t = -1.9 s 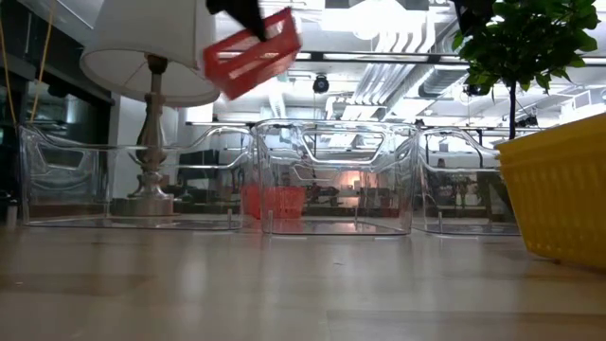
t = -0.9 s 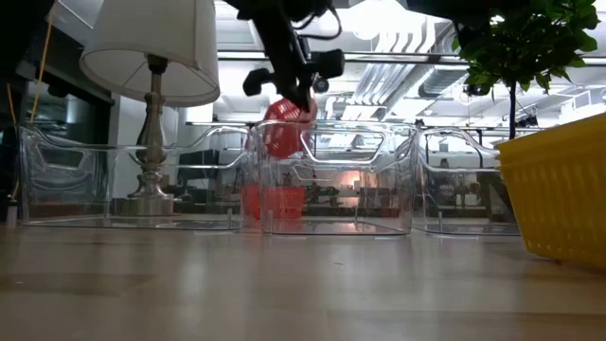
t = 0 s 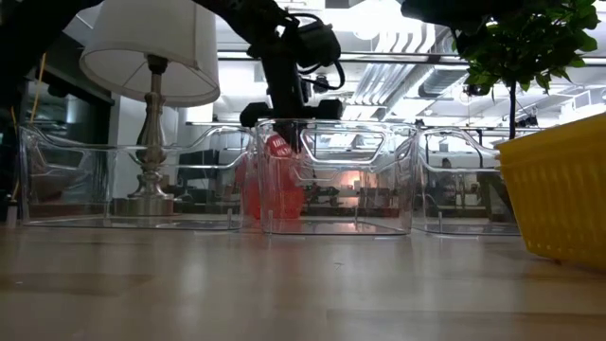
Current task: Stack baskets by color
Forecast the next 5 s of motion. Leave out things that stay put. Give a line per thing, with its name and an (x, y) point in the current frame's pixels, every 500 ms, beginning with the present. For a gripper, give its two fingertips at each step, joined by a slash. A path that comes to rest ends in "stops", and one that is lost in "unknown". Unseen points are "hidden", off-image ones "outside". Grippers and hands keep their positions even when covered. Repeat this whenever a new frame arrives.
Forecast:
red plastic basket: (270, 170) (267, 171) (269, 171) (272, 183) (273, 186) (273, 186) (273, 186) (273, 187) (272, 193) (272, 198) (272, 198)
robot's left gripper: (297, 152)/(297, 152) (299, 151)/(299, 151) (299, 147)/(299, 147) (296, 148)/(303, 148) (299, 140)/(313, 141) (296, 152)/(296, 152) (301, 150)/(301, 150) (299, 157)/(299, 157) (302, 148)/(302, 148) (280, 69)/(280, 69) (217, 12)/(217, 12)
robot's right gripper: (403, 10)/(403, 10) (403, 9)/(403, 9) (403, 9)/(403, 9) (403, 9)/(403, 9) (403, 10)/(403, 10) (404, 11)/(404, 11) (404, 11)/(404, 11) (404, 11)/(404, 11) (404, 13)/(404, 13) outside outside

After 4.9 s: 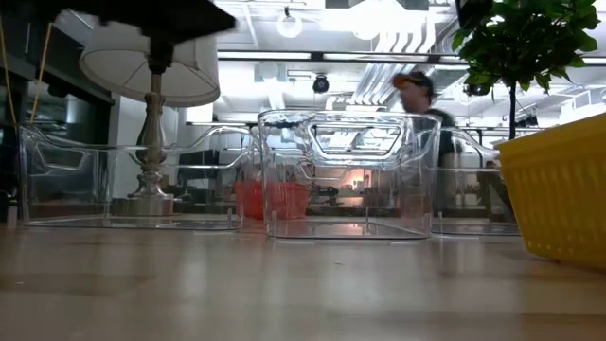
red plastic basket: hidden hidden hidden hidden hidden hidden hidden (383, 21) (312, 32) (273, 75) (271, 119)
robot's left gripper: (235, 24)/(235, 24) (205, 9)/(205, 9) (204, 5)/(204, 5) (204, 5)/(204, 5) (205, 8)/(205, 8) (205, 8)/(205, 8) (205, 8)/(205, 8) outside (181, 5)/(181, 5) outside outside
robot's right gripper: outside outside outside outside outside outside outside (386, 13)/(386, 13) (320, 49)/(320, 49) (293, 80)/(293, 80) (288, 139)/(288, 139)

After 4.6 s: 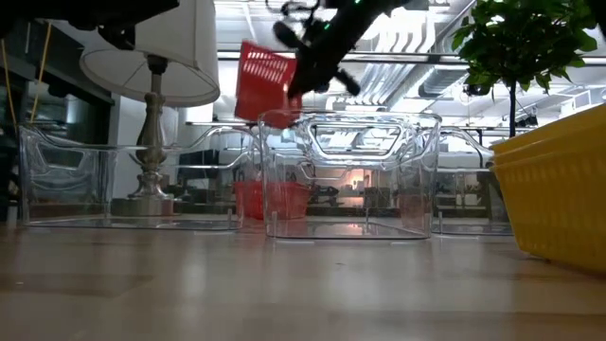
red plastic basket: (268, 85) (272, 128) (274, 162) (274, 173) (277, 184) (279, 193) stops
robot's right gripper: (289, 96)/(289, 96) (291, 140)/(291, 140) (299, 162)/(299, 162) (300, 171)/(300, 171) (298, 168)/(301, 169) (299, 129)/(316, 130) (379, 131)/(384, 121) (448, 107)/(450, 111) (540, 133)/(517, 137) (569, 152)/(539, 156) (602, 147)/(563, 152)

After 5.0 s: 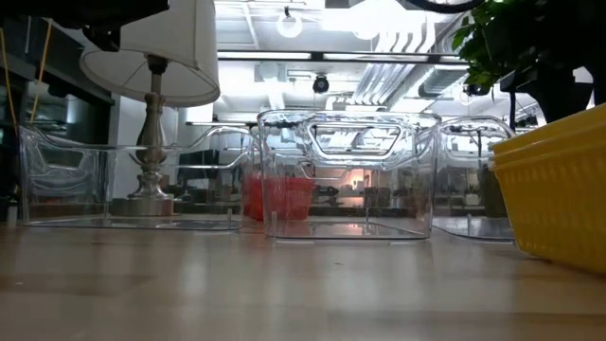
clear plastic bin: (507, 181) (508, 180) (508, 180) (508, 180) (508, 180) (508, 180) (508, 180) (508, 180) (513, 179) (517, 178) (491, 139)
robot's right gripper: (602, 147)/(563, 152) outside/(570, 175) outside/(573, 134) outside outside outside (594, 35)/(592, 35) outside outside outside outside

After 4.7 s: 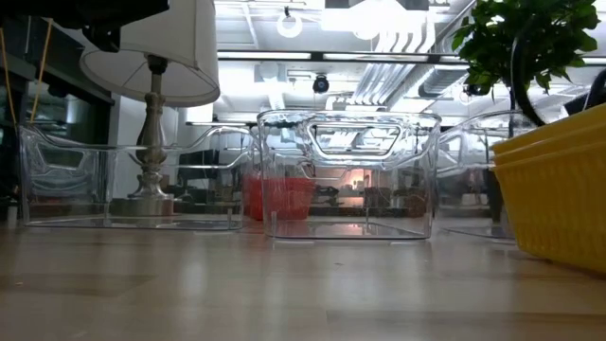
clear plastic bin: (347, 175) (347, 175) (347, 175) (347, 175) (384, 178) (426, 181) (447, 183) (453, 184) (453, 184) (451, 184) (443, 185)
clear plastic bin: (519, 177) (472, 113) (426, 49) (381, 54) (395, 71) (431, 84) (459, 91) (468, 92) (464, 103) (455, 124) (445, 137)
robot's right gripper: outside outside outside (308, 15)/(308, 15) (338, 64)/(338, 64) (377, 94)/(377, 94) (431, 115)/(431, 115) (445, 120)/(445, 120) (467, 123)/(467, 123) (452, 147)/(452, 147) (447, 147)/(453, 146)

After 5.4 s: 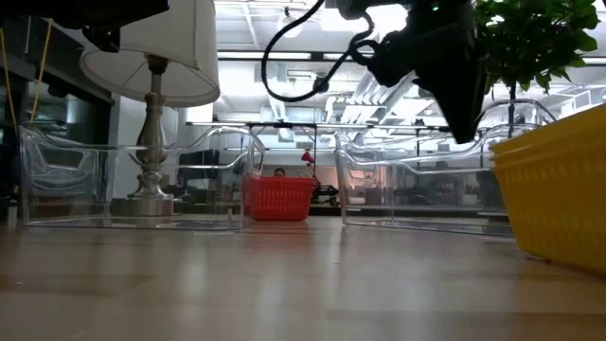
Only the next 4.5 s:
clear plastic bin: (139, 180) (139, 180) (139, 180) (139, 180) (139, 180) (139, 180) (140, 180) (141, 180) (157, 132) (184, 52)
robot's left gripper: (168, 1)/(168, 1) outside outside outside outside (182, 33)/(173, 19) (148, 137)/(134, 142) (139, 196)/(116, 208) (116, 199)/(115, 199) (162, 78)/(162, 78)
robot's right gripper: (464, 145)/(470, 142) (472, 66)/(470, 67) (506, 63)/(503, 65) (423, 26)/(419, 49) (445, 10)/(435, 35) outside/(451, 27) (467, 16)/(449, 43) (467, 21)/(449, 47) (470, 29)/(453, 56) outside

